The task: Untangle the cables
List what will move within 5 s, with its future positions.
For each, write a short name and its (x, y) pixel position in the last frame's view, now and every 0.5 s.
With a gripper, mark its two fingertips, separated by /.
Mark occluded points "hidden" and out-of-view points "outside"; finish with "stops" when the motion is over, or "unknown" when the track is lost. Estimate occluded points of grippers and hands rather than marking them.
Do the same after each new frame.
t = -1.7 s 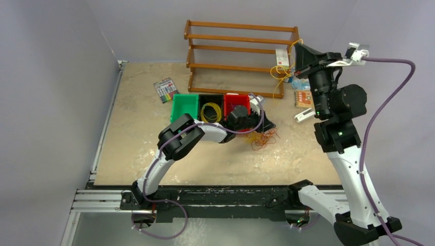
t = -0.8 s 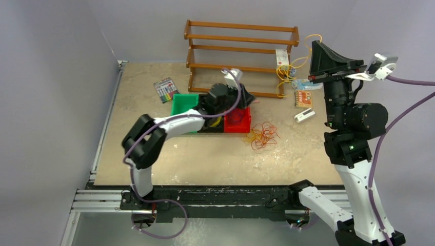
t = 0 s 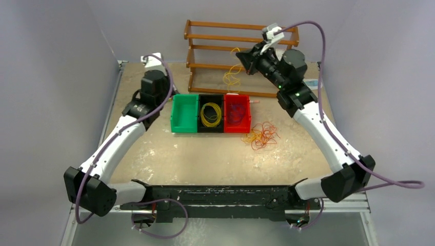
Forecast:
yellow cable: (233, 73) (223, 82) (214, 92) (212, 103) (211, 109) stops
robot's left gripper: (166, 83)/(171, 83) (154, 88)/(159, 87) (153, 89)/(158, 88) (152, 91)/(159, 89) (151, 91)/(159, 89) (152, 91)/(160, 89) (153, 91)/(161, 89) (154, 92)/(161, 90) (153, 92)/(162, 89) (156, 91)/(165, 89) (190, 95)/(200, 95)
robot's right gripper: (237, 52)/(237, 52) (219, 58)/(219, 58) (210, 61)/(210, 61) (208, 79)/(208, 79) (207, 90)/(207, 90) (206, 105)/(206, 105) (209, 106)/(209, 106) (209, 112)/(209, 112) (206, 100)/(210, 98) (212, 100)/(217, 97) (244, 101)/(249, 101)

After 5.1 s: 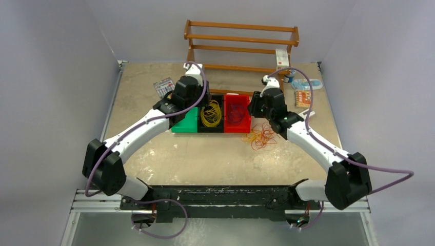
orange cable: (264, 135) (264, 135) (264, 135) (264, 135) (264, 135) (265, 133) (265, 129) (268, 121) (268, 116) (268, 116) (268, 111)
robot's left gripper: (201, 95)/(210, 96) (205, 95)/(214, 97) (206, 94)/(215, 96) (206, 94)/(215, 96) (206, 94)/(215, 95) (205, 95)/(214, 96) (208, 87)/(217, 88) (252, 91)/(259, 96) (271, 95)/(276, 101) (278, 103)/(282, 111) (273, 105)/(280, 114)
robot's right gripper: (248, 107)/(253, 107) (255, 125)/(260, 126) (259, 124)/(264, 125) (260, 124)/(265, 126) (260, 127)/(265, 128) (264, 123)/(264, 123) (274, 99)/(274, 99) (279, 82)/(279, 82) (276, 79)/(276, 79) (274, 74)/(274, 74) (276, 72)/(276, 72)

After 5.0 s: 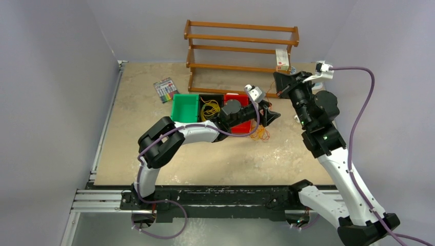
orange cable: (268, 111) (270, 105) (270, 105) (278, 94) (296, 81) (323, 89) (319, 86) (289, 85) (258, 85) (244, 90) (241, 92)
robot's left gripper: (272, 105)/(280, 115) (267, 102)/(278, 113) (267, 100)/(275, 107) (272, 110)/(273, 112) (272, 117)/(274, 119) (269, 122)/(273, 125) (267, 102)/(276, 111) (238, 105)/(249, 115) (225, 88)/(241, 101) (224, 86)/(237, 95) (232, 92)/(242, 98)
robot's right gripper: (276, 72)/(276, 72) (280, 71)/(280, 71) (281, 70)/(281, 70) (292, 55)/(292, 55) (317, 48)/(317, 48) (341, 43)/(341, 43) (331, 46)/(331, 46) (297, 46)/(297, 46) (258, 56)/(258, 56) (245, 59)/(245, 59) (243, 61)/(243, 61)

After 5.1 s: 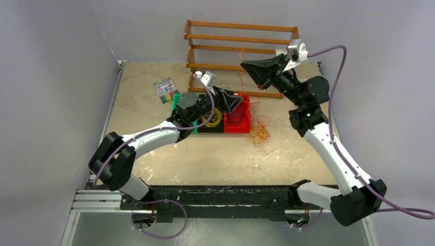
orange cable: (242, 92) (241, 92) (240, 92) (214, 87) (183, 85) (181, 102) (181, 110) (182, 112) (182, 114) stops
robot's left gripper: (234, 92)/(242, 98) (241, 92)/(243, 94) (240, 94)/(240, 95) (207, 85)/(208, 85) (173, 84)/(174, 84) (175, 91)/(176, 91) (176, 95)/(177, 95) (175, 101)/(176, 101) (169, 101)/(170, 101) (170, 103)/(171, 103) (174, 106)/(178, 105)
robot's right gripper: (242, 62)/(242, 62) (241, 63)/(241, 63) (241, 64)/(241, 64) (236, 67)/(237, 65) (231, 70)/(233, 68) (230, 73)/(233, 70) (230, 73)/(233, 71) (230, 74)/(233, 71) stops

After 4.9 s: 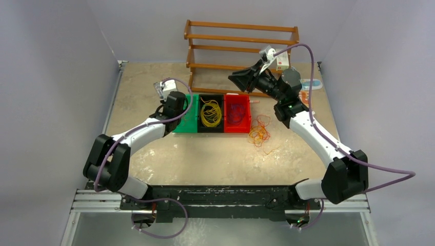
orange cable: (261, 128) (261, 128) (261, 128) (261, 128) (261, 128) (261, 128) (261, 128) (261, 128) (261, 128) (262, 126) (268, 116)
robot's left gripper: (174, 108)/(177, 107) (173, 105)/(178, 104) (173, 102)/(179, 101) (170, 99)/(179, 96) (169, 99)/(178, 96) (169, 95)/(178, 93) (173, 95)/(183, 93) (177, 95)/(186, 93) (177, 95)/(186, 93) (178, 94)/(187, 92) (187, 92)/(196, 91)
robot's right gripper: (229, 76)/(232, 73) (235, 81)/(239, 79) (246, 88)/(250, 87) (257, 88)/(264, 88) (261, 88)/(268, 89) (266, 91)/(274, 93) (260, 105)/(267, 107) (255, 111)/(261, 111) (257, 119)/(262, 119) (261, 117)/(261, 117) (271, 96)/(271, 96)

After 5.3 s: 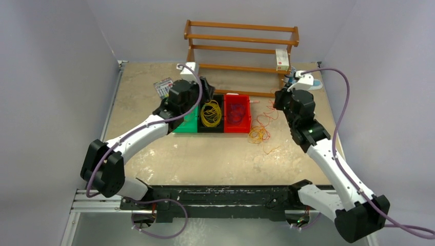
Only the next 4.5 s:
orange cable: (271, 109) (264, 96) (245, 101) (231, 106) (223, 103) (215, 102) (207, 100) (204, 99) (203, 99) (195, 87)
robot's left gripper: (206, 87)/(215, 88) (227, 81)/(234, 84) (226, 86)/(232, 92) (220, 88)/(228, 96) (218, 88)/(221, 90) (211, 84)/(212, 84) (200, 85)/(201, 85) (193, 83)/(194, 83) (195, 83)/(196, 83) (189, 74)/(190, 75)
robot's right gripper: (277, 91)/(277, 91) (270, 81)/(270, 81) (244, 86)/(244, 86) (232, 90)/(232, 90) (227, 92)/(227, 92) (226, 87)/(228, 84) (206, 97)/(213, 87) (209, 92)/(219, 82) (201, 85)/(211, 76) (201, 86)/(205, 84)

